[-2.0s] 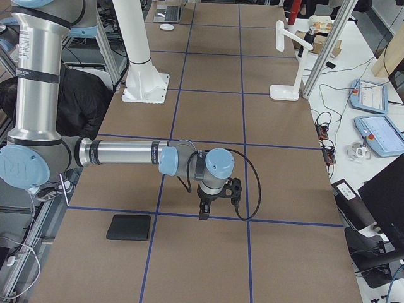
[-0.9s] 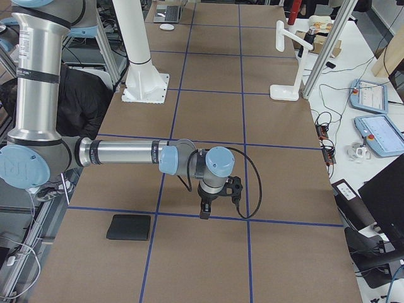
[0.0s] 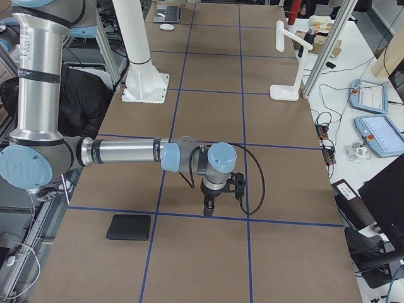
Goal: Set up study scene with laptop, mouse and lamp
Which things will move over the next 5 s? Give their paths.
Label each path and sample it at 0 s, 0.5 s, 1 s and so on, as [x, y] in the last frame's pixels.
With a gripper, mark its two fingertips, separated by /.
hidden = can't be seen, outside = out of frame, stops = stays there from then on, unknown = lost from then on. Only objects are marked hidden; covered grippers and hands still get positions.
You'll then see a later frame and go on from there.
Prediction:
robot's right gripper: [208, 190]/[207, 212] [214, 187]/[214, 208] [214, 186]/[214, 208] [215, 183]/[215, 204] [215, 182]/[215, 203] [213, 179]/[213, 201] stops

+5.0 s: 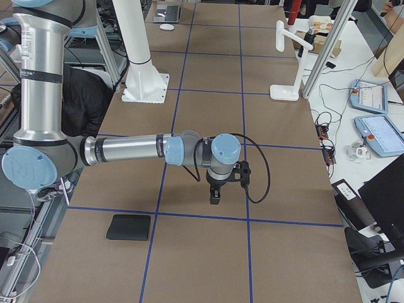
grey laptop: [171, 11] [178, 9] [185, 7] [195, 8] [205, 9] [206, 20] [203, 34] [202, 44] [203, 50] [204, 56] [208, 60]
green-handled reacher stick: [63, 183] [64, 182] [64, 182] [62, 184] [60, 187] [59, 189] [58, 190] [59, 190] [61, 187] [63, 185] [62, 189]
robot's left gripper: outside outside outside outside outside outside [220, 4]/[221, 4] [214, 17]/[214, 17] [215, 26]/[216, 27] [220, 32]/[220, 32] [224, 36]/[225, 37]

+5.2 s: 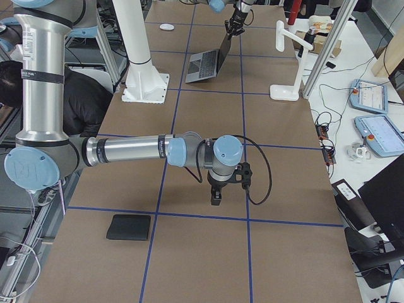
grey laptop: [210, 62] [213, 63] [216, 65] [218, 66] [220, 66] [221, 67] stops
green-handled reacher stick: [61, 192] [63, 187] [65, 182] [65, 179] [64, 179] [63, 180] stops
robot's left gripper: [227, 39]/[228, 39] [232, 42]/[232, 43] [233, 44]/[234, 44] [235, 47]/[236, 47] [236, 47]/[237, 47] [238, 48]/[238, 48] [239, 48]/[240, 49] [235, 45]/[246, 48] [240, 36]/[253, 38] [236, 23]/[250, 25] [236, 20]/[246, 24]
robot's right gripper: [214, 178]/[214, 200] [214, 179]/[214, 201] [215, 179]/[214, 201] [215, 179]/[214, 201] [214, 180]/[214, 201] [214, 180]/[214, 202] [214, 180]/[214, 202] [214, 180]/[214, 202] [216, 177]/[216, 198] [218, 173]/[219, 194] [217, 171]/[219, 192]

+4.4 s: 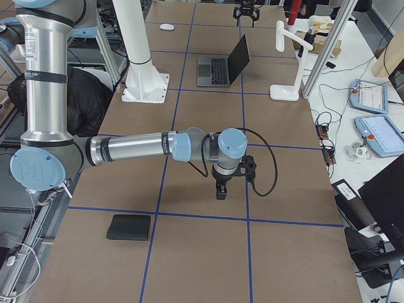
green-handled reacher stick: [62, 181] [61, 182] [61, 182] [60, 182] [60, 182] [61, 182] [62, 182] [60, 187] [59, 190] stops
robot's left gripper: [238, 25]/[252, 27] [236, 20]/[247, 24] [235, 20]/[241, 26] [236, 19]/[238, 26] stops
robot's right gripper: [218, 173]/[219, 195] [218, 171]/[220, 192] [205, 179]/[209, 200] [178, 191]/[184, 212] [160, 200]/[167, 220] [154, 203]/[163, 222] [150, 207]/[159, 226] [145, 213]/[152, 233] [142, 214]/[149, 234] [139, 215]/[146, 235] [136, 215]/[142, 234]

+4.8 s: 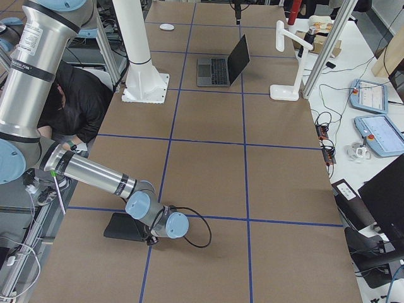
black mouse pad: [127, 227] [130, 220] [132, 212] [135, 205] [154, 180] [175, 152] [189, 128] [190, 114] [194, 114] [198, 114] [202, 113]
robot's right gripper: [137, 215]/[143, 235] [135, 219]/[139, 229] [136, 221]/[136, 222] [143, 197]/[143, 197] [162, 162]/[162, 163] [185, 139]/[185, 139] [193, 114]/[193, 114] [194, 103]/[194, 103] [200, 106]/[200, 106] [207, 105]/[207, 105] [213, 100]/[213, 100]

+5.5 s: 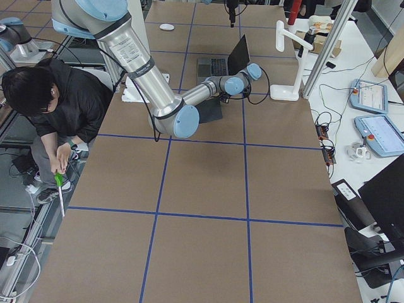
black mouse pad: [206, 111] [207, 109] [208, 107] stops
robot's right gripper: [216, 99]/[216, 99] [218, 96]/[218, 96] [217, 94]/[217, 94] [217, 92]/[217, 92] [218, 90]/[218, 90] [217, 91]/[217, 91] [217, 92]/[217, 92] [217, 93]/[217, 94] [217, 90]/[217, 97] [218, 86]/[219, 99] [223, 86]/[225, 99]

